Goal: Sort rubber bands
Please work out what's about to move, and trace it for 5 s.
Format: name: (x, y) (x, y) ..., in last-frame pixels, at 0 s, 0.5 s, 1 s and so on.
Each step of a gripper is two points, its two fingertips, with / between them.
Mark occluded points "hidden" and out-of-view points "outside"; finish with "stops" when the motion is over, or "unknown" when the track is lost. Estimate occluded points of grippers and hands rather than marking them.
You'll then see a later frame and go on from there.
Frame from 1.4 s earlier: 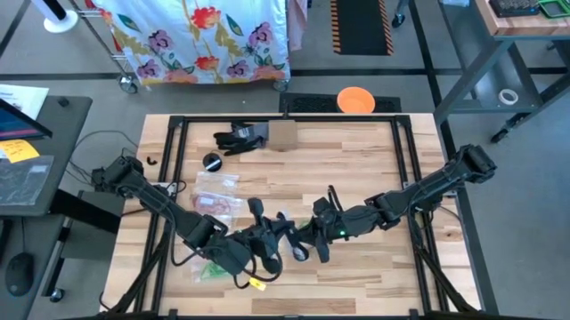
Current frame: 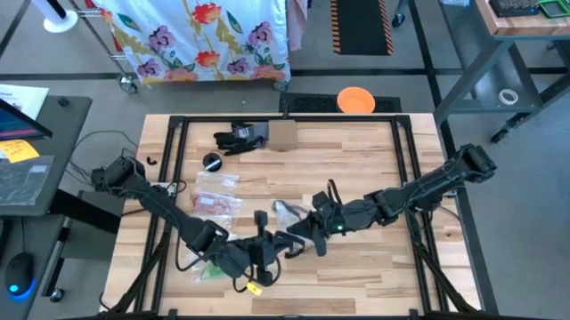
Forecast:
clear plastic zip bag: (293, 222) (298, 224) (303, 226) (307, 228) (309, 224) (311, 223) (312, 223) (311, 223) (314, 219) stops
thick black rubber band: (296, 249) (297, 245) (299, 241) (301, 236) (304, 231) (305, 232) (305, 233) (305, 233) (308, 232) (313, 230) (307, 240)
robot's left gripper: (293, 242)/(293, 242) (293, 235)/(293, 235) (298, 225)/(298, 225) (305, 223)/(305, 223) (308, 215)/(308, 215) (311, 223)/(311, 223) (310, 223)/(310, 223) (312, 227)/(312, 227) (310, 213)/(313, 216) (315, 224)/(316, 229) (313, 223)/(314, 226)
robot's right gripper: (287, 228)/(287, 228) (290, 235)/(290, 235) (291, 239)/(291, 239) (292, 240)/(292, 240) (294, 244)/(294, 244) (298, 251)/(298, 251) (298, 251)/(298, 251) (298, 254)/(298, 254) (298, 249)/(298, 249) (304, 238)/(304, 238) (306, 238)/(306, 238)

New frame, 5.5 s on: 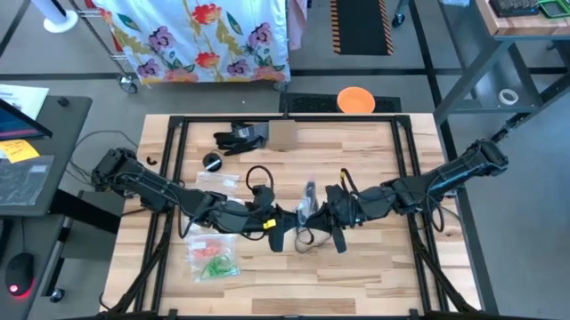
clear plastic zip bag: (308, 204) (308, 213) (305, 212) (303, 210) (303, 211) (302, 211) (302, 208) (304, 212) (308, 198) (303, 185) (311, 190)
thick black rubber band: (305, 234) (302, 229) (292, 229) (287, 226) (289, 219) (292, 212) (296, 209) (293, 208) (296, 216) (275, 232) (279, 223)
robot's left gripper: (305, 219)/(305, 220) (297, 216)/(297, 216) (293, 225)/(293, 225) (285, 221)/(285, 221) (283, 202)/(283, 202) (289, 185)/(289, 185) (289, 181)/(289, 181) (286, 174)/(286, 174) (284, 193)/(284, 193) (265, 203)/(265, 203) (274, 197)/(274, 197)
robot's right gripper: (301, 222)/(301, 222) (301, 222)/(301, 222) (300, 212)/(300, 212) (301, 208)/(301, 208) (301, 208)/(301, 208) (302, 211)/(302, 211) (301, 208)/(301, 208) (302, 213)/(302, 213) (309, 201)/(309, 201) (311, 185)/(311, 185) (312, 190)/(312, 190)

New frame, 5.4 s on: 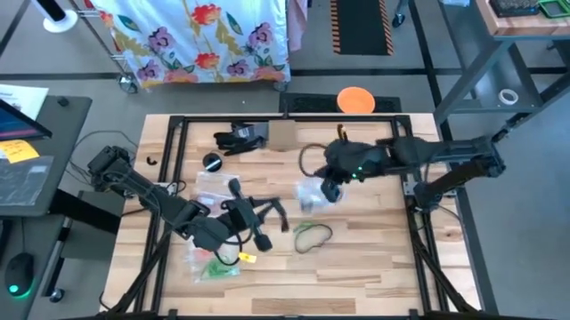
clear plastic zip bag: (317, 194) (307, 193) (299, 193) (297, 192) (295, 191) (296, 192) (299, 194) (300, 193) (299, 188) (302, 193) (303, 188)
thick black rubber band: (282, 216) (292, 208) (298, 205) (300, 207) (302, 210) (300, 205) (296, 196) (292, 190) (289, 191) (291, 191) (292, 187)
robot's left gripper: (278, 198)/(278, 198) (290, 196)/(290, 196) (302, 192)/(302, 192) (310, 187)/(310, 187) (303, 194)/(303, 194) (302, 190)/(302, 190) (296, 180)/(296, 180) (293, 183)/(293, 183) (294, 202)/(294, 202) (300, 183)/(300, 183) (299, 182)/(299, 182)
robot's right gripper: (316, 187)/(316, 187) (307, 191)/(307, 191) (301, 194)/(301, 194) (298, 198)/(298, 198) (298, 194)/(298, 194) (298, 195)/(298, 195) (301, 200)/(301, 200) (299, 198)/(299, 198) (299, 190)/(299, 190) (300, 192)/(300, 192) (298, 186)/(298, 186)

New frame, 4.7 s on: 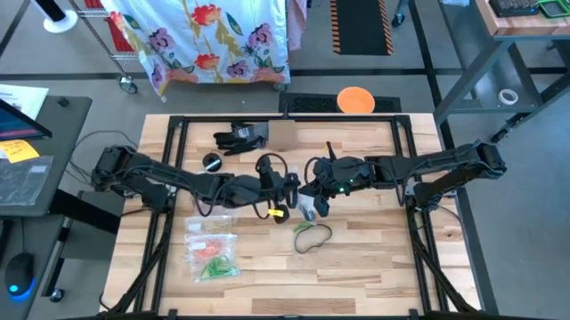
clear plastic zip bag: (305, 196) (302, 182) (302, 177) (305, 177) (306, 180) (307, 175) (311, 169) (312, 172) (311, 175) (311, 178) (311, 180)
thick black rubber band: (292, 190) (291, 185) (290, 179) (293, 180) (293, 181) (290, 182) (291, 183) (297, 185) (299, 181) (302, 178) (304, 175)
robot's left gripper: (300, 183)/(300, 183) (298, 181)/(298, 181) (300, 177)/(300, 177) (304, 177)/(304, 177) (299, 179)/(299, 179) (295, 181)/(295, 181) (299, 183)/(299, 183) (305, 180)/(305, 180) (309, 168)/(309, 168) stops
robot's right gripper: (299, 191)/(299, 191) (298, 183)/(298, 183) (300, 181)/(300, 181) (296, 187)/(296, 187) (302, 174)/(302, 174) (310, 170)/(310, 170) (314, 170)/(314, 170) (315, 172)/(315, 172) (313, 173)/(313, 173) (311, 183)/(311, 183) (309, 185)/(309, 185)

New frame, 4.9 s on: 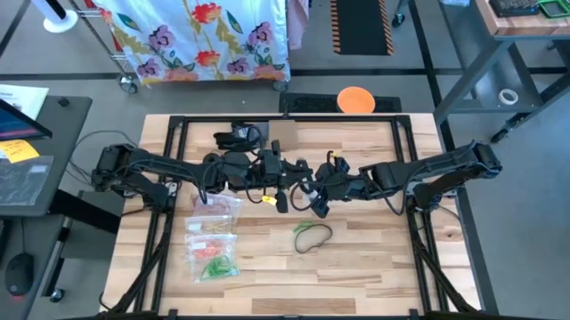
thick black rubber band: (304, 175) (306, 173) (304, 172) (300, 172) (298, 172) (298, 182) (298, 183) (297, 184) (296, 185) (299, 188) (302, 191)
robot's left gripper: (312, 171)/(312, 171) (313, 169)/(313, 169) (311, 171)/(311, 171) (305, 176)/(305, 176) (305, 179)/(305, 179) (304, 176)/(304, 176) (305, 177)/(305, 178) (302, 178)/(302, 178) (302, 181)/(302, 181) (309, 188)/(309, 188) (308, 199)/(308, 199)

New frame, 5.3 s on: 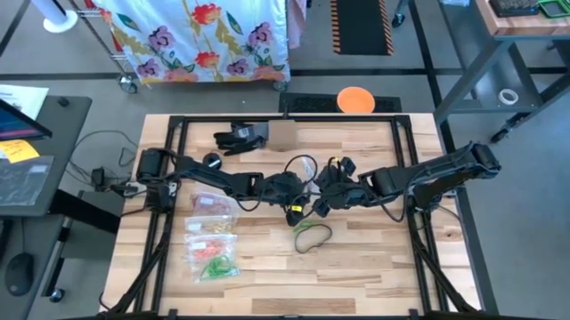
clear plastic zip bag: (311, 180) (315, 184) (317, 185) (318, 184) (318, 183) (315, 180) (317, 184) (318, 185) (320, 187) (322, 190) (317, 197)
thick black rubber band: (304, 192) (304, 191) (308, 185) (308, 183) (307, 182) (305, 180) (307, 185) (305, 186) (306, 189) (308, 192) (305, 204)
robot's left gripper: (309, 201)/(309, 201) (308, 198)/(308, 198) (316, 184)/(316, 184) (317, 183)/(317, 183) (315, 185)/(315, 185) (314, 181)/(314, 181) (313, 185)/(313, 185) (307, 190)/(307, 190) (306, 193)/(306, 193) (304, 198)/(304, 198) (316, 200)/(316, 200)
robot's right gripper: (314, 181)/(314, 181) (321, 186)/(321, 186) (321, 191)/(321, 191) (316, 190)/(316, 190) (315, 188)/(315, 188) (311, 187)/(311, 187) (310, 190)/(310, 190) (320, 191)/(320, 191) (331, 188)/(331, 188) (338, 185)/(338, 185) (326, 198)/(326, 198)

